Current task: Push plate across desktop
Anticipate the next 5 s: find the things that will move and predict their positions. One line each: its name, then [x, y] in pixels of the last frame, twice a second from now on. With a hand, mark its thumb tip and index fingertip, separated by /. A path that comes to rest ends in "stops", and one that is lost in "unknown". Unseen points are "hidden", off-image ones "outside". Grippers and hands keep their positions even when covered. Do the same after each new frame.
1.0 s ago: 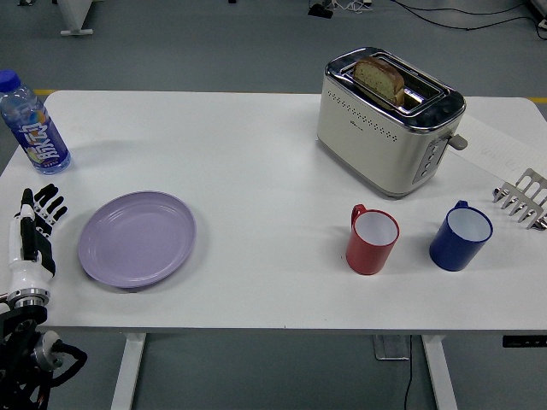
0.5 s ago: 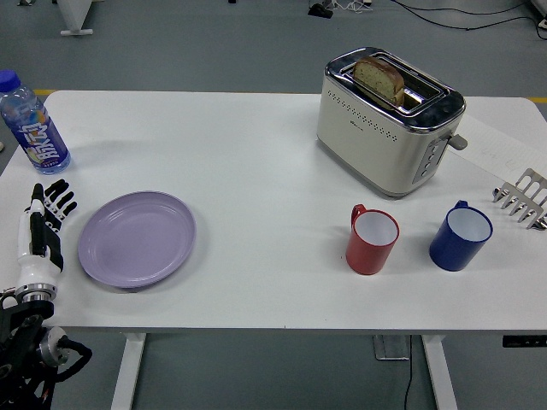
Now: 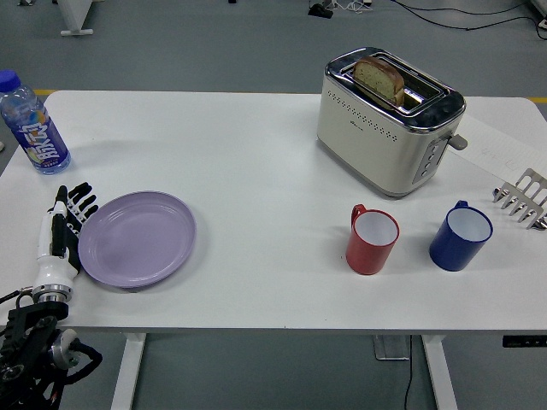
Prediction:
purple plate: [137, 239] [156, 237] [181, 242] [217, 255] [241, 268] [247, 270] stops
black and white robot hand: [63, 187]/[85, 184] [88, 188]/[110, 186] [118, 192]/[140, 190] [159, 201]/[181, 199] [188, 208]/[211, 207] [176, 199]/[200, 198] [99, 164]/[126, 162] [0, 147]/[22, 142] outside outside [0, 163]/[6, 158]

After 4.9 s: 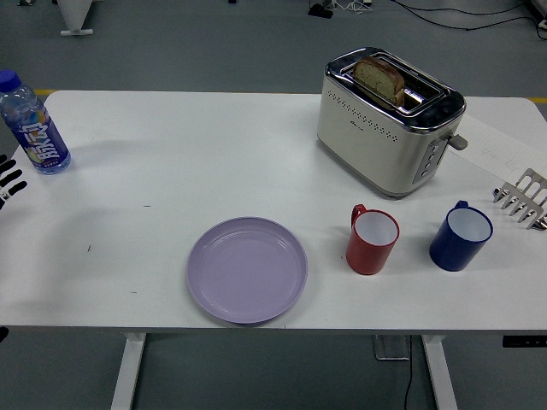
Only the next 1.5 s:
black and white robot hand: [0, 162]/[4, 157] [0, 167]/[13, 162] [0, 171]/[12, 167] [0, 170]/[9, 167]

